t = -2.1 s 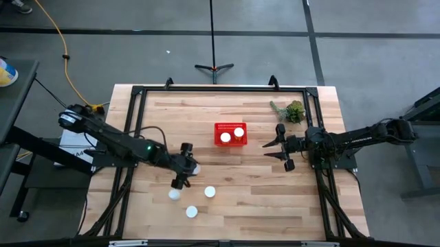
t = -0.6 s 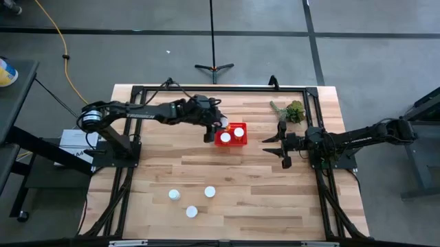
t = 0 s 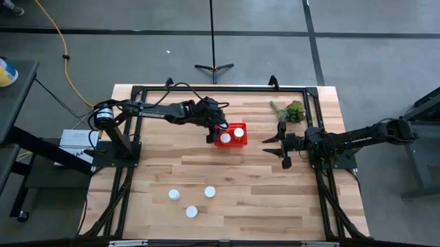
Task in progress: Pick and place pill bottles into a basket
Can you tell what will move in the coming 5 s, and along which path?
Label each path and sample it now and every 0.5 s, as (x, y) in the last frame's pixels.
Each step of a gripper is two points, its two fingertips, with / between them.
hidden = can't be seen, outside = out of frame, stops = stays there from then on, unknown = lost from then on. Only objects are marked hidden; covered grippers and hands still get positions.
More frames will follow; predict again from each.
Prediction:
robot's left gripper: (225, 120)/(225, 130) (223, 121)/(223, 132) (224, 123)/(224, 133) (224, 122)/(225, 133) (225, 121)/(225, 133) (220, 124)/(219, 134) (211, 147)/(210, 154) (198, 165)/(197, 171) (200, 187)/(196, 196) (188, 180)/(185, 198) (183, 183)/(181, 198)

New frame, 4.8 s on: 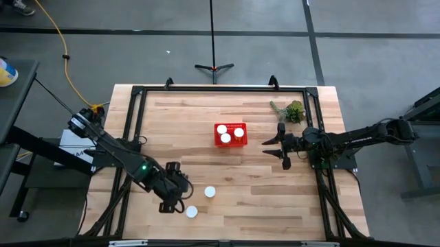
robot's left gripper: (183, 182)/(182, 198) (182, 183)/(181, 198) (188, 175)/(185, 190) (189, 176)/(187, 185) (184, 183)/(184, 186) (182, 181)/(181, 196) (174, 184)/(176, 200) (175, 184)/(176, 200) (175, 185)/(176, 200) (174, 189)/(174, 199) (173, 184)/(172, 194)

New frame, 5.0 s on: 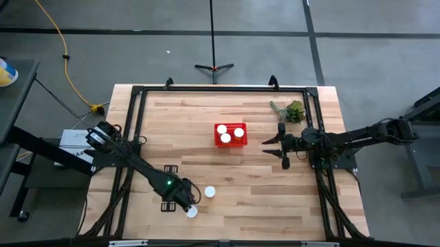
white pill bottle: hidden hidden hidden hidden (230, 134) (231, 129) stops
robot's left gripper: (173, 184)/(172, 194) (178, 173)/(177, 183) (193, 161)/(192, 171) (211, 147)/(208, 157) (225, 133)/(223, 143) (232, 118)/(230, 128) stops

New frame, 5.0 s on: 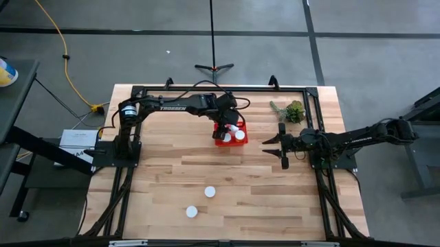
robot's left gripper: (232, 120)/(230, 131) (230, 119)/(228, 130) (230, 128)/(227, 140) (230, 165)/(221, 174) (203, 176)/(200, 184) (194, 190)/(194, 197) (193, 204)/(192, 219) (195, 205)/(195, 219) (192, 197)/(192, 214) (193, 198)/(192, 213) (194, 200)/(193, 216)

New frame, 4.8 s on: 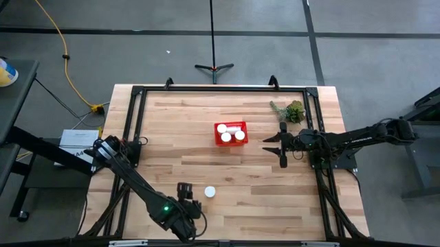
robot's left gripper: (193, 197)/(191, 212) (196, 204)/(194, 220) (194, 201)/(192, 216) (193, 200)/(192, 215) (194, 200)/(192, 214) (196, 199)/(193, 213) (196, 201)/(194, 211) (201, 189)/(198, 200) (215, 165)/(212, 176) (222, 139)/(219, 149) (229, 132)/(226, 141)

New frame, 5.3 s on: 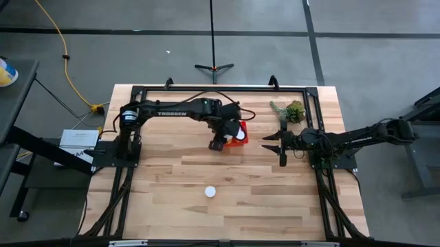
robot's left gripper: (229, 134)/(226, 143) (221, 135)/(218, 144) (218, 135)/(216, 144) (223, 134)/(220, 143) (225, 132)/(222, 142) (225, 133)/(222, 143) (220, 131)/(217, 143) (211, 142)/(210, 150) (203, 155)/(201, 163) (194, 157)/(192, 166) (190, 156)/(188, 164)
robot's right gripper: (262, 145)/(262, 139) (262, 146)/(262, 140) (262, 146)/(262, 140) (262, 146)/(262, 140) (262, 146)/(262, 140) (262, 146)/(262, 140) (262, 146)/(262, 140) (262, 146)/(262, 140) (263, 162)/(260, 155) (240, 175)/(236, 160) (226, 196)/(221, 180)

